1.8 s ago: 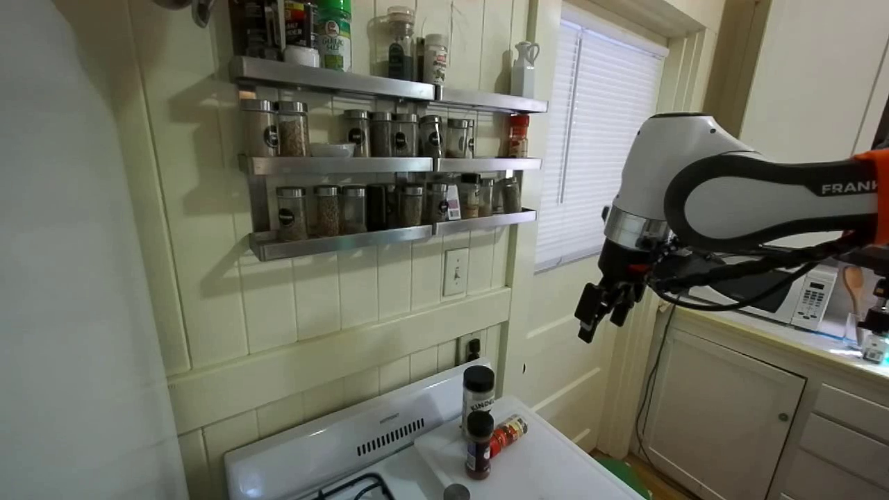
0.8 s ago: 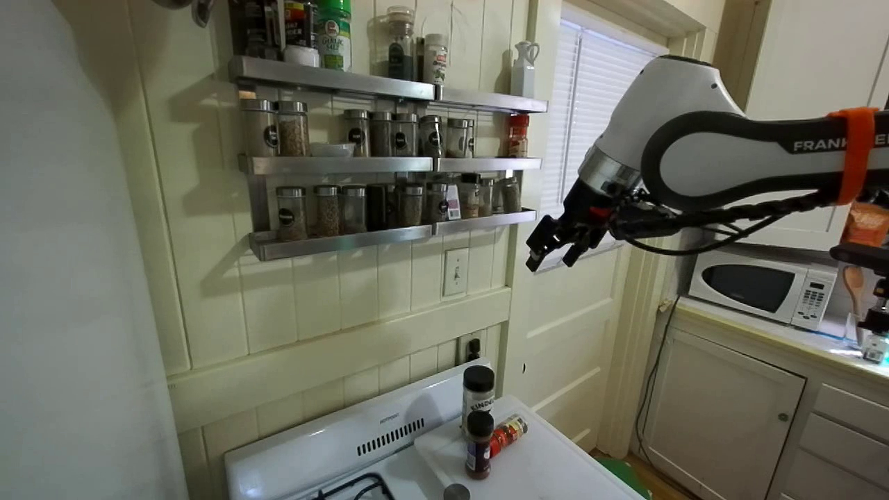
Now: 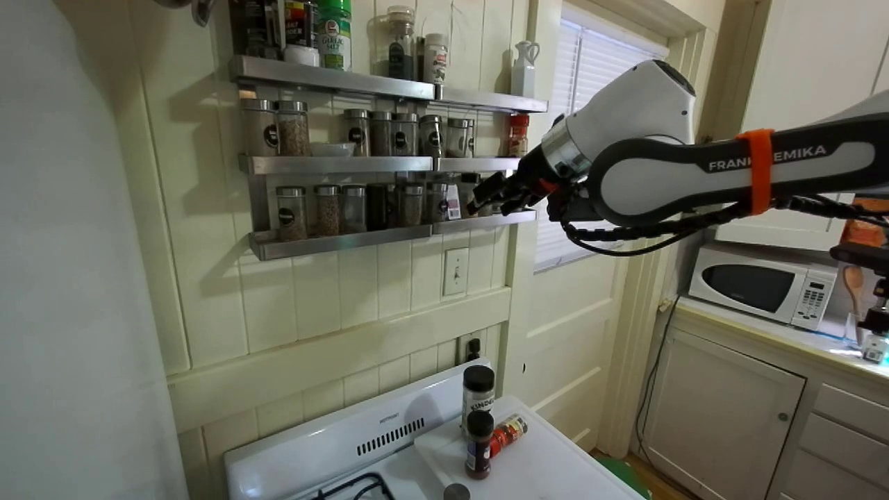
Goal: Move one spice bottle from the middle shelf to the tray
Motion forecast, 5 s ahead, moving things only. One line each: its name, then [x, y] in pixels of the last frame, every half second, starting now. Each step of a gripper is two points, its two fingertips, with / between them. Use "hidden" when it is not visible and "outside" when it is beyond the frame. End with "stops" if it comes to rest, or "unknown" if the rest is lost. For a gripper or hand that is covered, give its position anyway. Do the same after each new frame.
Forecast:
gripper: [503, 211]/[472, 211] [496, 210]/[466, 210] [478, 186]/[448, 183] [469, 188]/[440, 184] [455, 185]/[434, 182] [450, 187]/[430, 185] [444, 184]/[424, 182] [442, 184]/[422, 184] [441, 184]/[426, 184] stops

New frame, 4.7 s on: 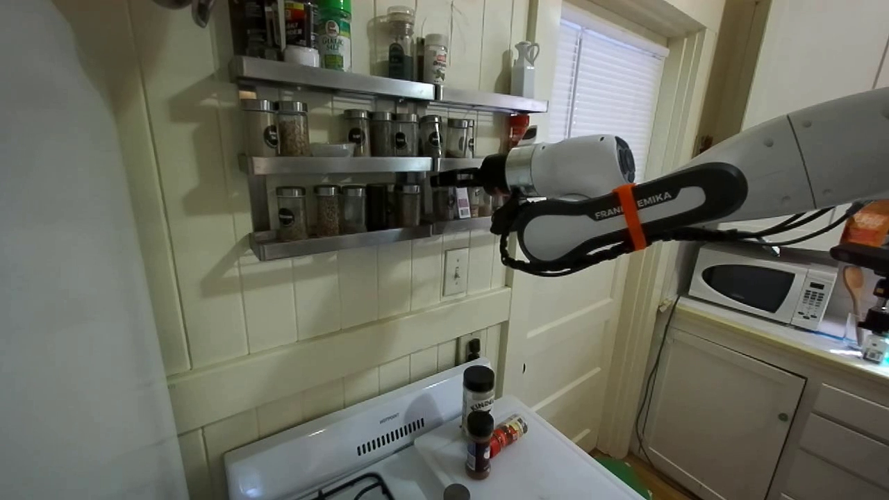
glass spice jar with silver lid: [443, 203] [442, 203] [445, 202] [445, 203] [447, 202] [450, 200] [453, 199] [456, 197] [461, 194] [479, 203] [494, 234]
gripper: [448, 181]/[433, 182] [444, 180]/[429, 182] [448, 180]/[433, 184] [444, 181]/[430, 187] [448, 179]/[434, 187] [451, 178]/[438, 188] [454, 177]/[442, 189] [458, 177]/[446, 189] [462, 172]/[449, 185] [479, 180]/[465, 189] [500, 202]/[482, 205]

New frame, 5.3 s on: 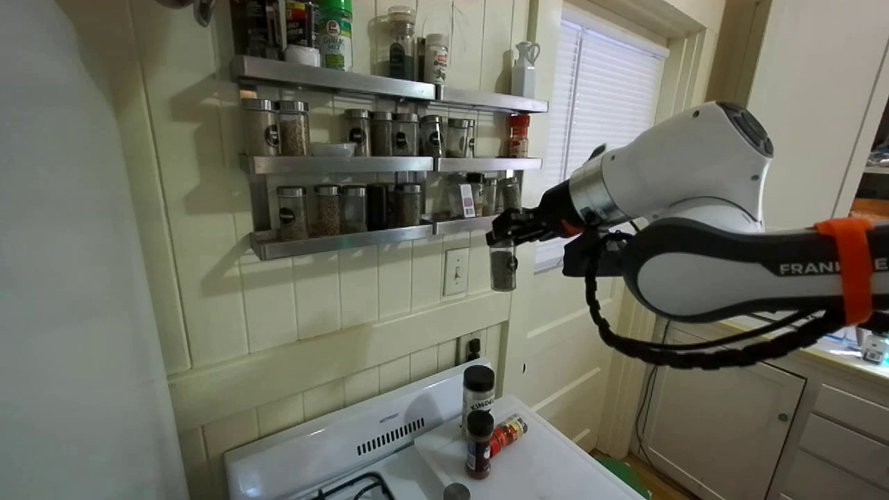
glass spice jar with silver lid: [503, 262] [529, 325] [527, 339] [523, 349] [523, 358] [525, 376] [524, 399] [523, 409] [521, 425] [519, 454] [516, 477]
gripper: [510, 242]/[490, 242] [540, 309]/[519, 305] [538, 304]/[517, 300] [529, 325]/[508, 323] [532, 334]/[510, 334] [533, 355]/[511, 355] [534, 380]/[511, 378] [533, 390]/[510, 387] [533, 399]/[509, 398] [529, 429]/[504, 430] [522, 454]/[497, 458]

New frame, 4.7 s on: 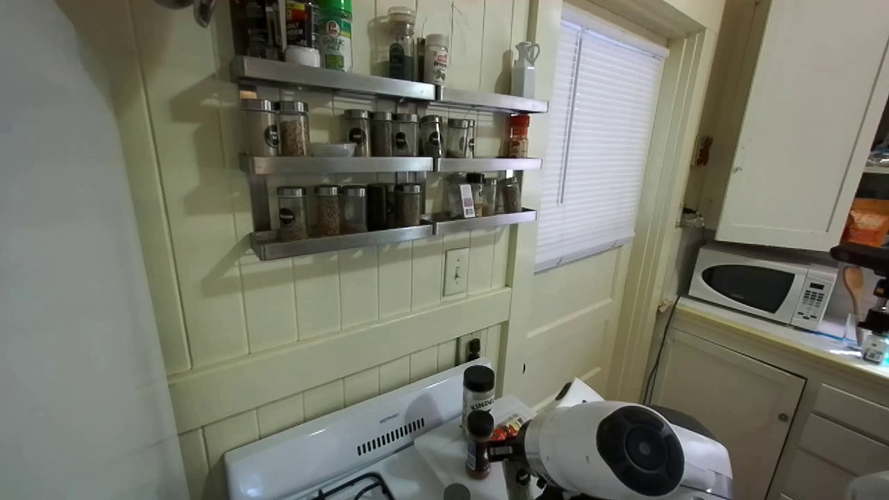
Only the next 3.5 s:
gripper: [524, 444]/[499, 447] [522, 456]/[496, 461] [520, 460]/[495, 463] [523, 456]/[493, 458] [533, 454]/[487, 456] [542, 433]/[495, 429] [561, 386]/[514, 373] [592, 342]/[549, 334]

